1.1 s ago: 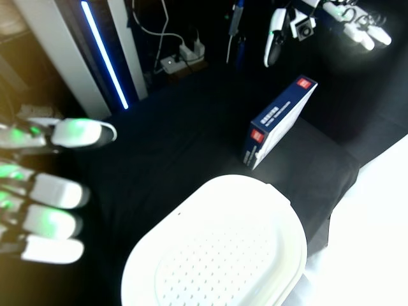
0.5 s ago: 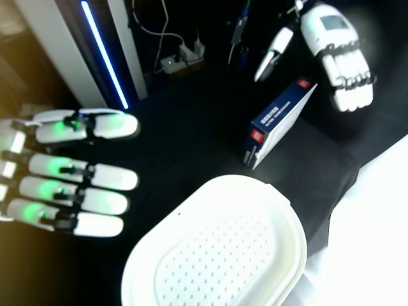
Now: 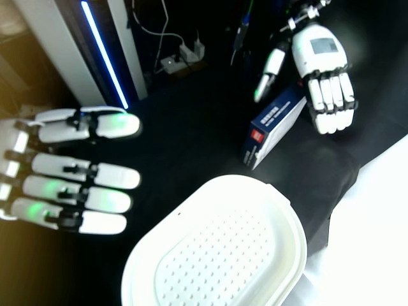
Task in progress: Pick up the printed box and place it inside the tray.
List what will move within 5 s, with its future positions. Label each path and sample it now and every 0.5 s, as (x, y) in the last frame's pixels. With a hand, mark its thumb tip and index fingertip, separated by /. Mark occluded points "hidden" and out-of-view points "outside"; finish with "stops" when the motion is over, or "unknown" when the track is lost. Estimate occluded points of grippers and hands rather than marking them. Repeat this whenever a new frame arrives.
blue and white printed box: (279, 121) (275, 121) (273, 116) (280, 94) (275, 71) (246, 80) (230, 93) (223, 101) (217, 103) (217, 97) (224, 96)
left robot hand: (122, 113)/(140, 125) (120, 113)/(137, 122) (119, 113)/(137, 120) (127, 109)/(149, 115) (164, 91)/(204, 89) (181, 93)/(218, 106) (178, 89)/(228, 97) (185, 97)/(241, 100) (194, 102)/(218, 112) (194, 96)/(217, 105) (194, 96)/(217, 105)
right robot hand: (256, 101)/(323, 133) (249, 103)/(307, 138) (270, 96)/(290, 121) (278, 67)/(300, 94) (287, 38)/(301, 71) (261, 57)/(269, 87) (242, 76)/(251, 107) (235, 83)/(246, 115) (229, 83)/(240, 119) (227, 75)/(263, 115) (223, 51)/(300, 51)

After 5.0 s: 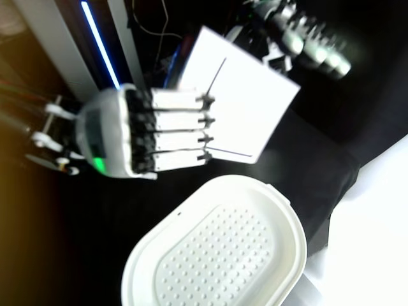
blue and white printed box: (224, 96) (219, 126) (214, 154) (209, 174) (204, 193) (201, 208) (201, 217) (220, 207) (230, 207) (240, 208) (246, 208)
left robot hand: (194, 96)/(217, 105) (191, 125)/(215, 137) (189, 149)/(214, 164) (191, 155)/(218, 171) (193, 160)/(222, 178) (194, 166)/(224, 183) (198, 175)/(227, 190) (198, 175)/(288, 161) (176, 147)/(275, 128) (154, 119)/(263, 95) (140, 102)/(256, 75)
right robot hand: (223, 51)/(300, 51) (233, 56)/(328, 42) (240, 61)/(350, 36) (240, 63)/(347, 38) (239, 65)/(344, 41) (240, 68)/(340, 45) (242, 71)/(340, 48) (242, 73)/(340, 48) (240, 68)/(337, 38) (237, 62)/(333, 29) (235, 59)/(330, 23)

